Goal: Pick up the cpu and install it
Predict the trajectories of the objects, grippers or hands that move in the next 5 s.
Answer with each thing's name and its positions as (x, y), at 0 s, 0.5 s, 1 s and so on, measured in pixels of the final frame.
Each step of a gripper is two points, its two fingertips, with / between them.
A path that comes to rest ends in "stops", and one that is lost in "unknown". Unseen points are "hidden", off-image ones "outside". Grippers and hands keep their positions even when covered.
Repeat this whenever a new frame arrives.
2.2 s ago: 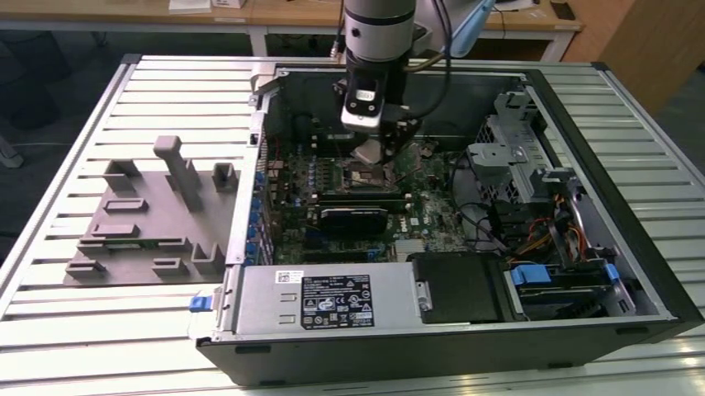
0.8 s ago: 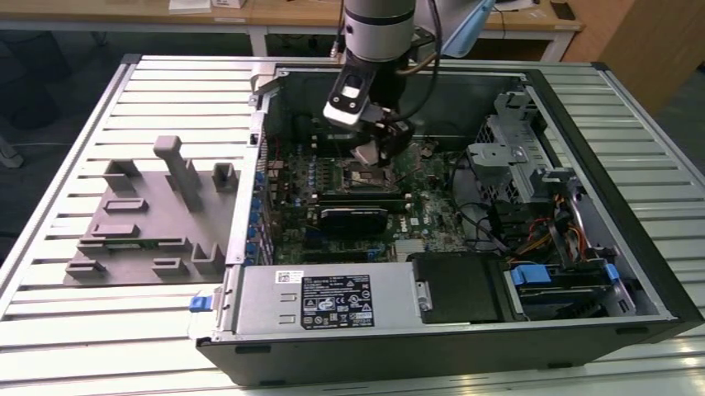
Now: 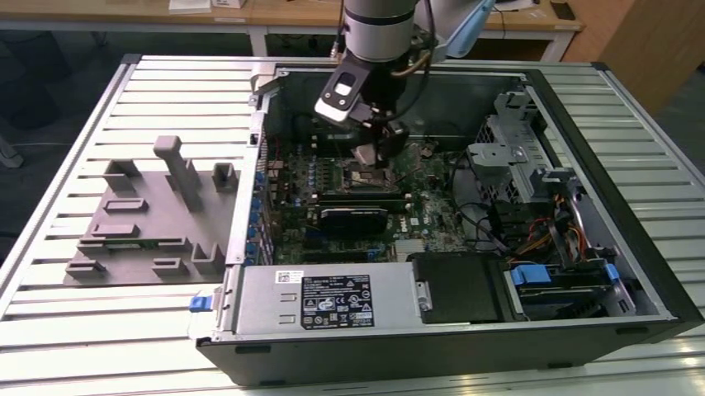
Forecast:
gripper: (380, 166)/(368, 147) (379, 167)/(369, 148) (377, 168)/(370, 148) (377, 169)/(370, 149) (375, 171)/(371, 150) (374, 173)/(371, 152) (374, 175)/(371, 155) stops

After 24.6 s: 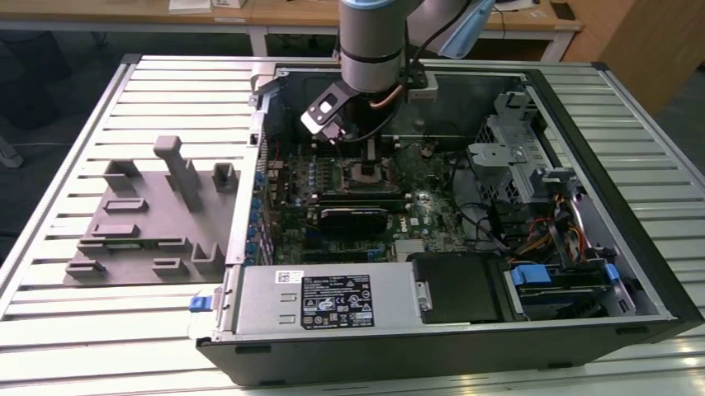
gripper: (368, 172)/(367, 172) (367, 172)/(367, 172) (367, 173)/(367, 172) (367, 173)/(367, 172) (368, 171)/(368, 171) (368, 168)/(368, 168) (369, 164)/(369, 164) (369, 159)/(369, 159) (370, 154)/(370, 154) (371, 149)/(371, 149) (371, 147)/(371, 147)

